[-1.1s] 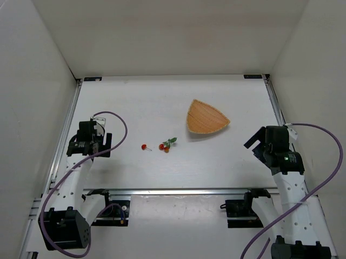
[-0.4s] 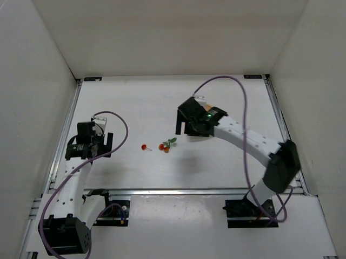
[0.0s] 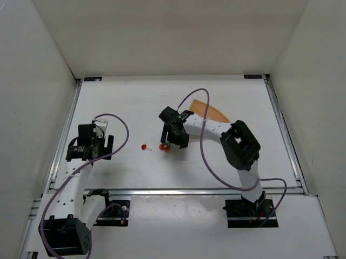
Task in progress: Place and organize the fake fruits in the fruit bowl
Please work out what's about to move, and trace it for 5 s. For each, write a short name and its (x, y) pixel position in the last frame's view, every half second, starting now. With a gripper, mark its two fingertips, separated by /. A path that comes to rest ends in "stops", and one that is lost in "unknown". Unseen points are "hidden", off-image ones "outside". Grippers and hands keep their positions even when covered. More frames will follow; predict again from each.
red cherry pair with green leaves: (167, 145) (168, 145) (180, 139) (204, 120) (207, 118) stops
single red cherry with stem: (145, 147) (145, 147) hidden hidden hidden hidden (144, 145) hidden (210, 123) stops
robot's left gripper: (89, 150)/(107, 153) (100, 146)/(116, 154) (130, 139)/(138, 155) (146, 142)/(151, 156) (142, 140)/(147, 151) (143, 141)/(147, 148) (145, 143)/(147, 146) (187, 101)/(190, 105) (193, 114)/(202, 127) (115, 97)/(132, 103) (79, 148)/(98, 147)
robot's right gripper: (165, 144)/(179, 147) (168, 146)/(168, 146) (178, 141)/(178, 141) (204, 116)/(207, 118) (204, 114)/(212, 118) (209, 109)/(217, 114) (212, 110)/(220, 114) (232, 123)/(240, 129) (247, 121)/(258, 130) (249, 136)/(265, 149) (248, 140)/(264, 153)

